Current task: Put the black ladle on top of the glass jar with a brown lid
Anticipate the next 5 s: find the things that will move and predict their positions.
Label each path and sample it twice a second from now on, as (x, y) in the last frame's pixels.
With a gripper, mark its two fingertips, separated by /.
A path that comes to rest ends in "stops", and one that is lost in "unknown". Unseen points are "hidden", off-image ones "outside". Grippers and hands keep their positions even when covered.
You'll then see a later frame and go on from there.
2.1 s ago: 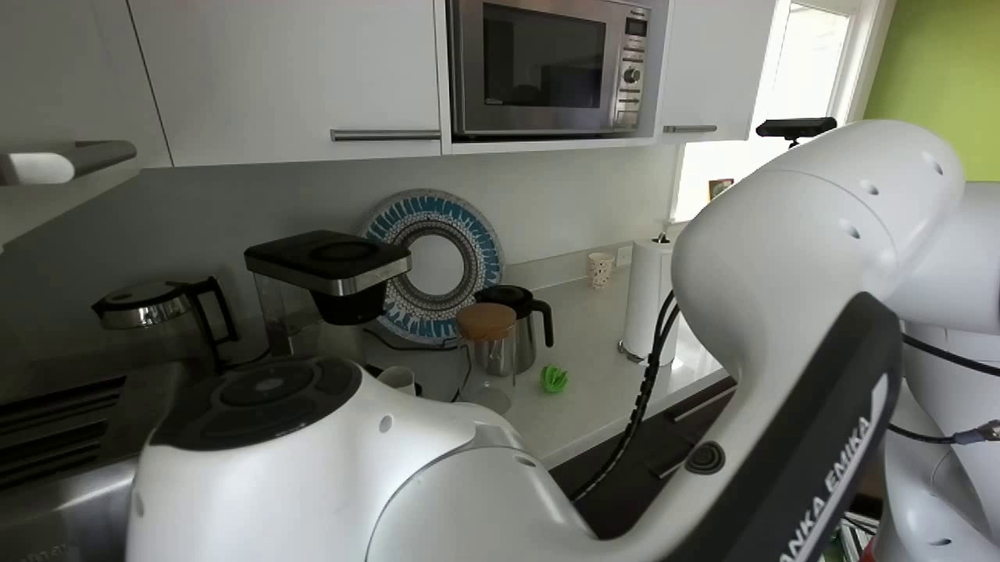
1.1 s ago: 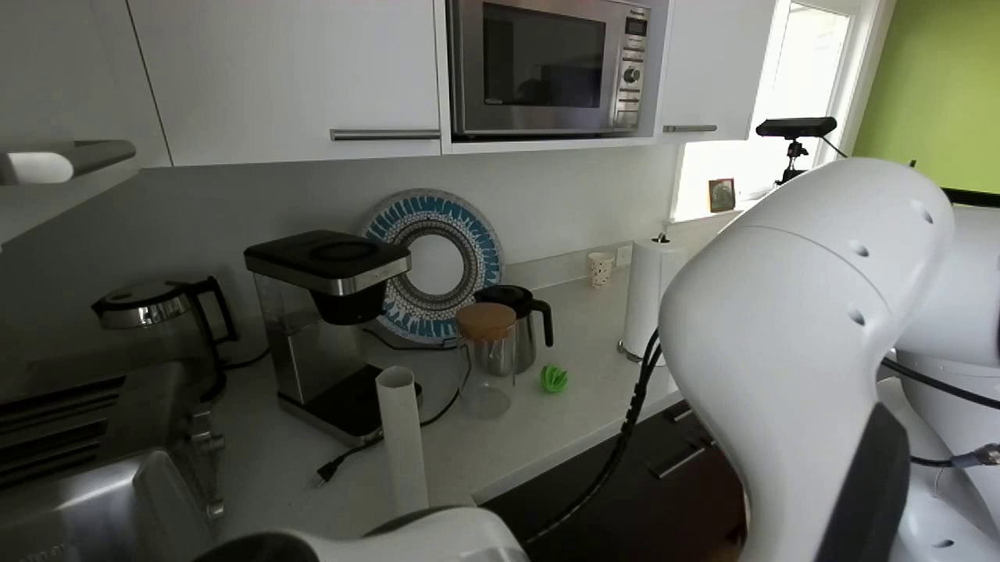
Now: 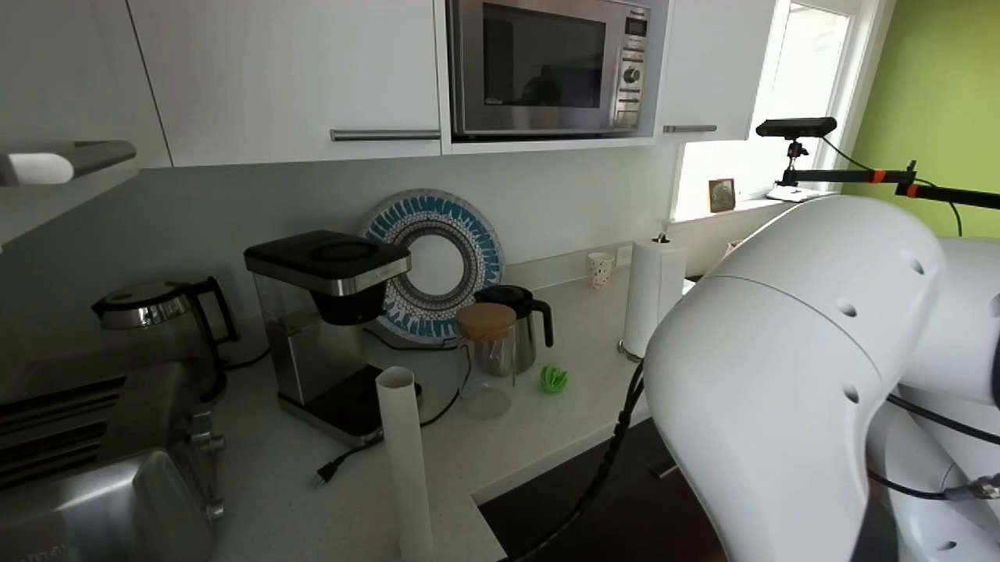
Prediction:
gripper: outside outside outside outside outside outside outside outside (682, 534)/(689, 558) (675, 518)/(678, 540) (659, 482)/(657, 500)

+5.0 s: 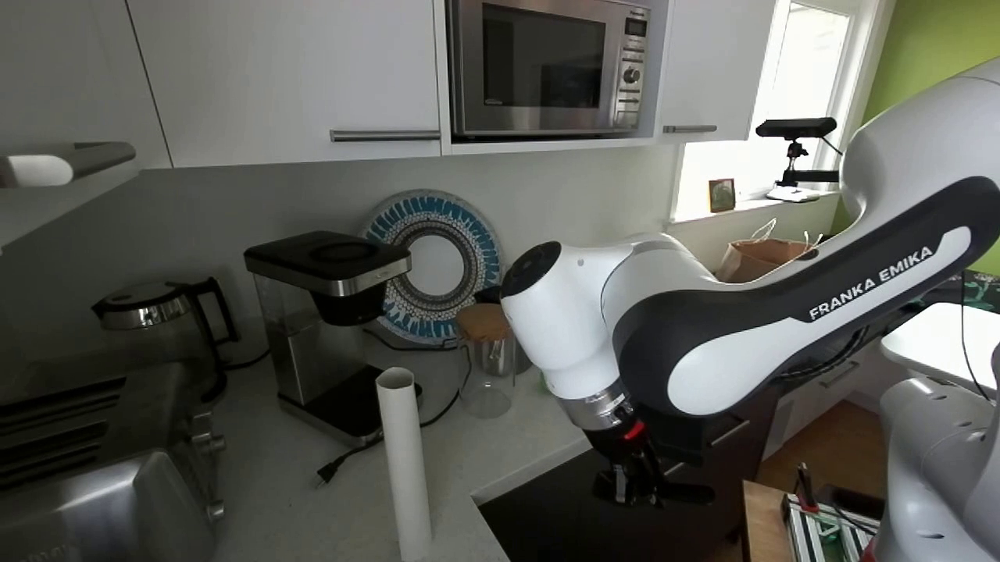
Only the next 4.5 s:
black ladle: (658, 490) (628, 437) (598, 388) (566, 346) (534, 304) (509, 299) (493, 299) (488, 300) stops
gripper: (659, 482)/(657, 500) (645, 446)/(637, 460) (599, 381)/(586, 388) (549, 323)/(537, 324) (543, 308)/(531, 308) (514, 300)/(502, 300) (497, 303)/(485, 303) (495, 302)/(483, 302) (496, 306)/(484, 306) (504, 306)/(484, 307)

